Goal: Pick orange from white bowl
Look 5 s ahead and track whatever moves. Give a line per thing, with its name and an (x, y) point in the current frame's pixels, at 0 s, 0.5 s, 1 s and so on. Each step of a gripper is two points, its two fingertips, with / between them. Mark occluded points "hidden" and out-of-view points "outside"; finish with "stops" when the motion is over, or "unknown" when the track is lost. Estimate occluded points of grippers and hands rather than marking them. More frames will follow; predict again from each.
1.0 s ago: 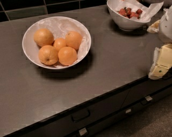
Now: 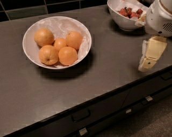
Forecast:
robot gripper: (141, 70)/(136, 24) (130, 63)/(123, 20) (125, 60)/(117, 18) (116, 55)/(106, 15) (106, 51)/(94, 14) (97, 48)/(84, 14) (91, 46)/(78, 16) (85, 45)/(73, 17) (80, 44)/(69, 20) (79, 44)/(67, 22) (77, 44)/(66, 23)

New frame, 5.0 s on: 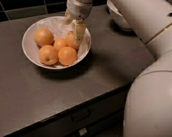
orange: (74, 40) (74, 40) (74, 40) (74, 40) (74, 40) (74, 40) (74, 40) (74, 40) (74, 40) (73, 39) (73, 36)
robot gripper: (77, 44)/(66, 23) (77, 45)/(67, 25) (77, 46)/(68, 27) (78, 47)/(69, 29) (78, 48)/(69, 30) (78, 48)/(70, 31) (78, 49)/(71, 32) (78, 49)/(72, 33) (78, 50)/(73, 34) (78, 49)/(72, 33) (78, 46)/(72, 30)

